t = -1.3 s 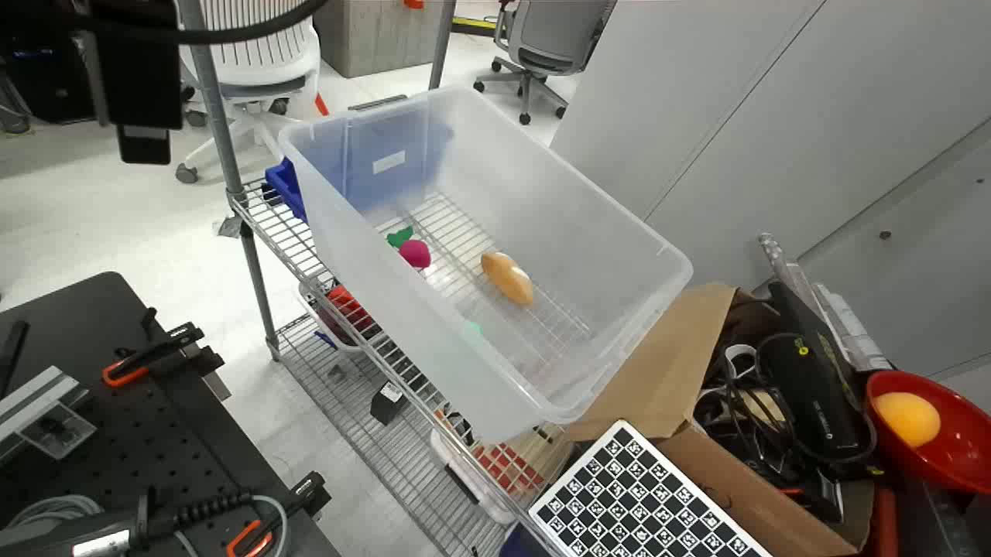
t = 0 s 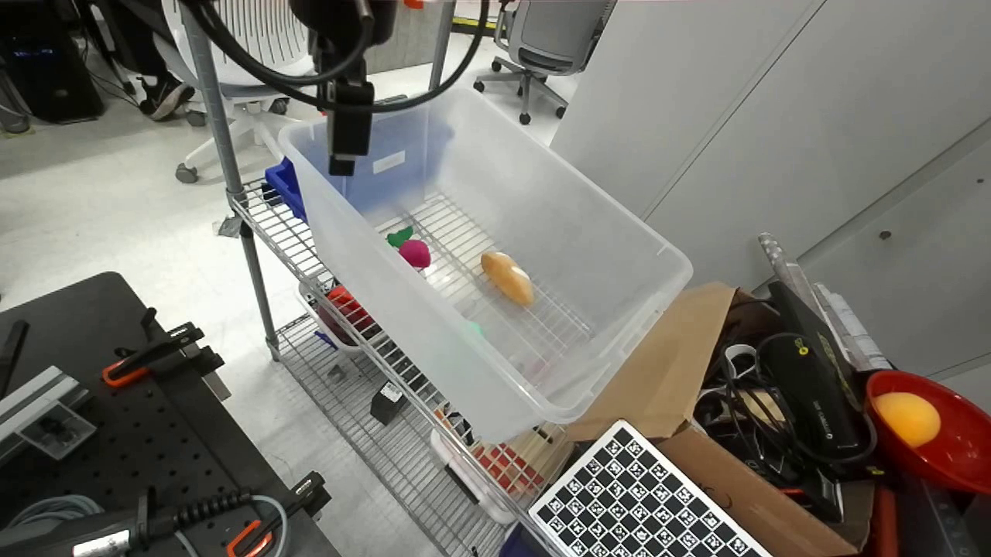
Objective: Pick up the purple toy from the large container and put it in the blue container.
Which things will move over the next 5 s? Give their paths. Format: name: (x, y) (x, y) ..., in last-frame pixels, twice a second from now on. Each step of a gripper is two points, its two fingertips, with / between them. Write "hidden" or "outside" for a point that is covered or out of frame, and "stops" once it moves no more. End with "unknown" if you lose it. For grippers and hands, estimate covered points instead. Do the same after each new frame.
purple plush radish with green leaves: (410, 249) (410, 249) (410, 249) (410, 249) (412, 251) (420, 240) (439, 183) (350, 142) (262, 100) (213, 81) (244, 107)
black robot gripper: (341, 175)/(347, 152) (391, 200)/(397, 178) (411, 230)/(414, 207) (416, 261)/(415, 237) (418, 269)/(415, 248) (425, 252)/(424, 240) (442, 194)/(445, 180) (356, 153)/(359, 139) (270, 111)/(273, 97) (222, 91)/(226, 77) (252, 114)/(257, 101)

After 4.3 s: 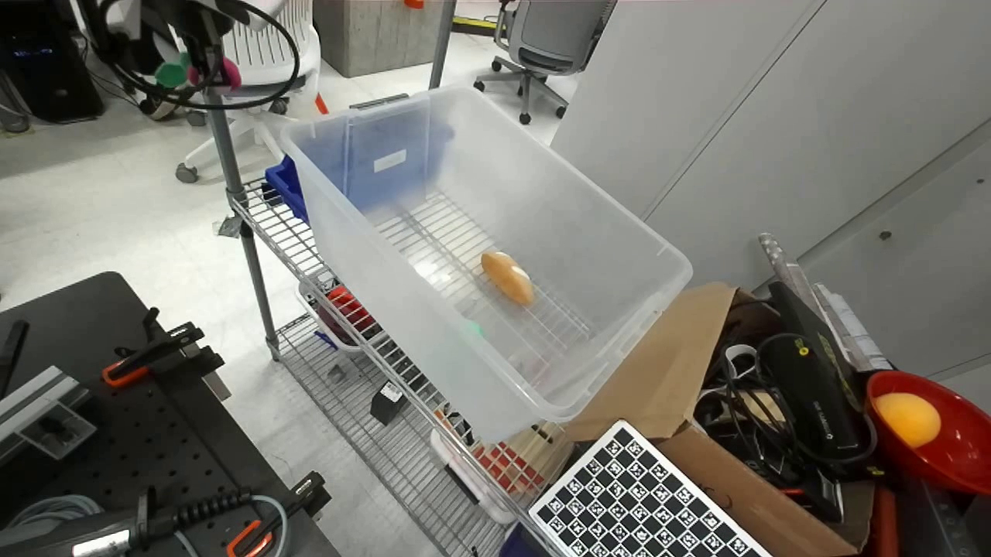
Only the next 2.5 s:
purple plush radish with green leaves: (203, 73) (234, 98) (264, 124) (288, 148) (296, 161) (304, 175)
black robot gripper: (212, 84)/(215, 70) (242, 107)/(247, 93) (273, 130)/(278, 116) (295, 152)/(301, 137) (297, 160)/(309, 139) (299, 151)/(313, 130)

